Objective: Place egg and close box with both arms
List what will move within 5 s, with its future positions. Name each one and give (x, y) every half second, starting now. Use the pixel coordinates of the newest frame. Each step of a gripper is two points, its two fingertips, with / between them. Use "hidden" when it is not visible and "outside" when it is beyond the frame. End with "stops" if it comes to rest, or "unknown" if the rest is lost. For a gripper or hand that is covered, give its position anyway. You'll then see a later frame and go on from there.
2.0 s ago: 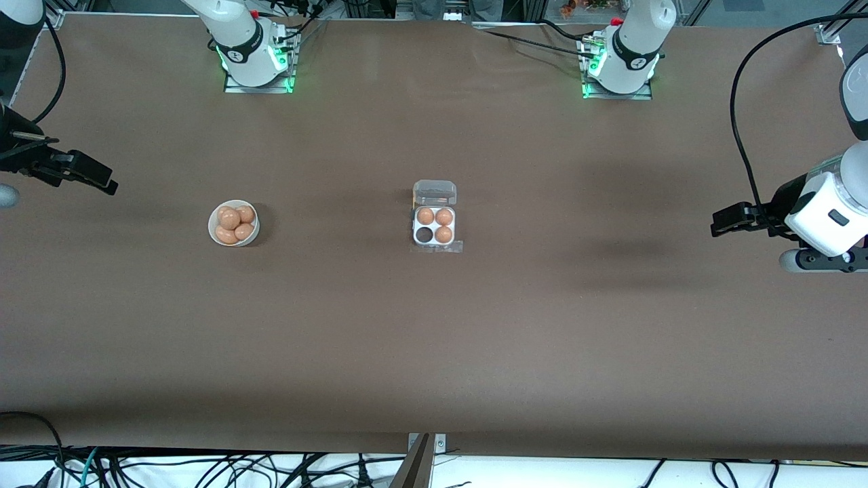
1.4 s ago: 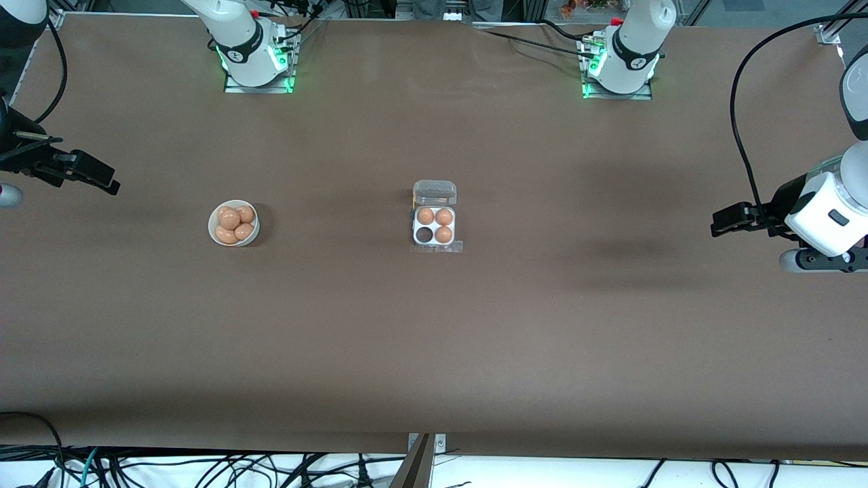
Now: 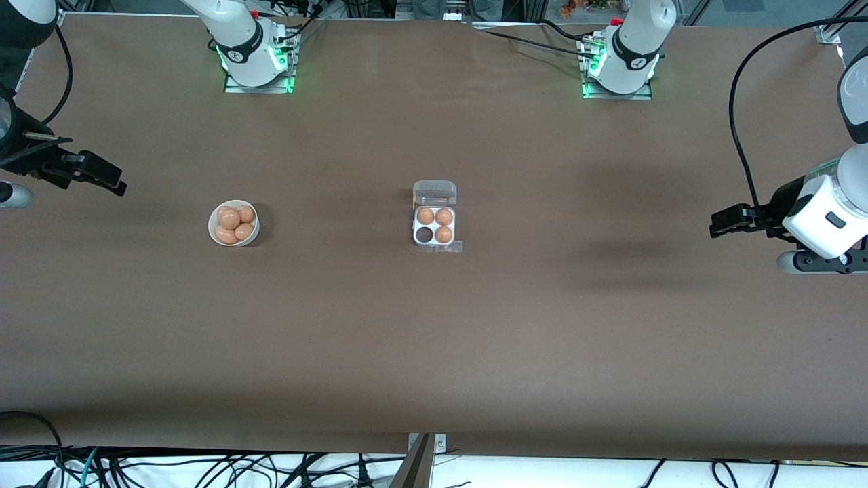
robot's right gripper: (70, 184)/(121, 191) (71, 184)/(121, 191) (112, 201)/(159, 206) (173, 237)/(212, 241) (202, 226)/(236, 231) (209, 217)/(242, 226) (213, 216)/(245, 225) (219, 217)/(240, 223) (223, 218)/(239, 223) (221, 218)/(237, 223) (236, 221)/(251, 228)

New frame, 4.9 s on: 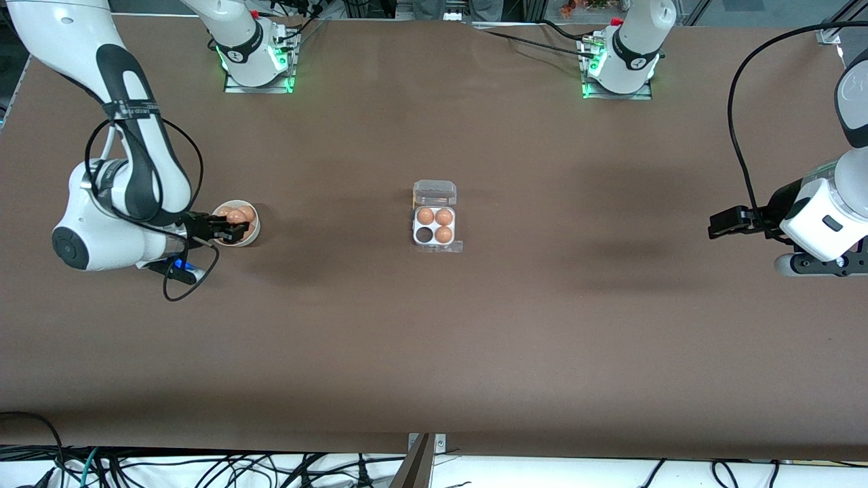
brown egg: (236, 217) (285, 227) (332, 228) (361, 228) (390, 229) (419, 229) stops
robot's left gripper: (712, 233)/(764, 232) (712, 233)/(764, 232) (712, 233)/(764, 232) (712, 233)/(764, 233) (712, 233)/(764, 233) (709, 233)/(760, 233) (708, 233)/(759, 233) (700, 232)/(751, 232) (630, 221)/(675, 224) (553, 204)/(568, 203) (491, 176)/(498, 175)
robot's right gripper: (230, 220)/(246, 226) (279, 226)/(291, 236) (330, 224)/(340, 237) (380, 228)/(387, 242) (411, 225)/(418, 240) (417, 222)/(424, 237) (424, 221)/(430, 236) (420, 216)/(431, 241) (403, 232)/(417, 260) (343, 250)/(365, 272) (253, 247)/(289, 263)

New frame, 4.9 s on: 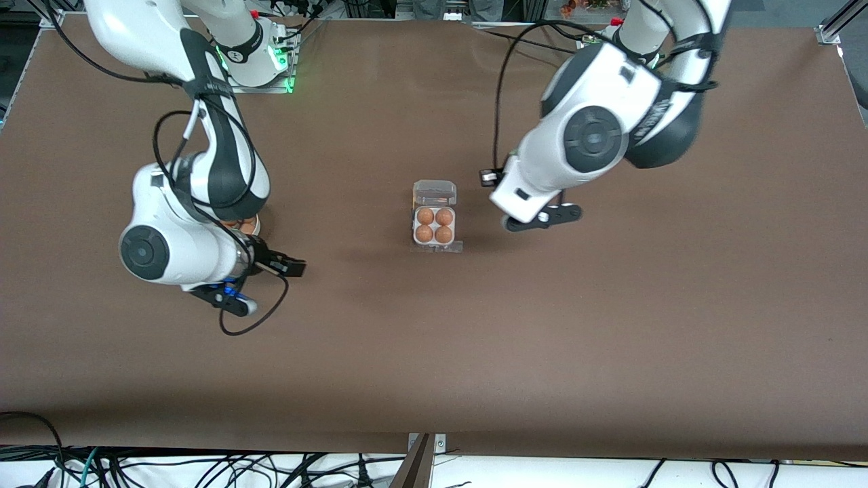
robot's left gripper: (501, 180)/(507, 179) (463, 164)/(469, 163) (444, 160)/(449, 159) (437, 165)/(441, 165) (428, 187)/(432, 185) (440, 218)/(452, 215) (492, 269)/(526, 253) (582, 278)/(628, 262) (692, 246)/(745, 236) (738, 219)/(793, 213) (744, 196)/(798, 190)
robot's right gripper: (267, 248)/(301, 264) (221, 244)/(261, 260) (109, 222)/(157, 235) (41, 185)/(91, 199) (51, 178)/(99, 192) (50, 183)/(100, 194) (55, 188)/(105, 198) stops

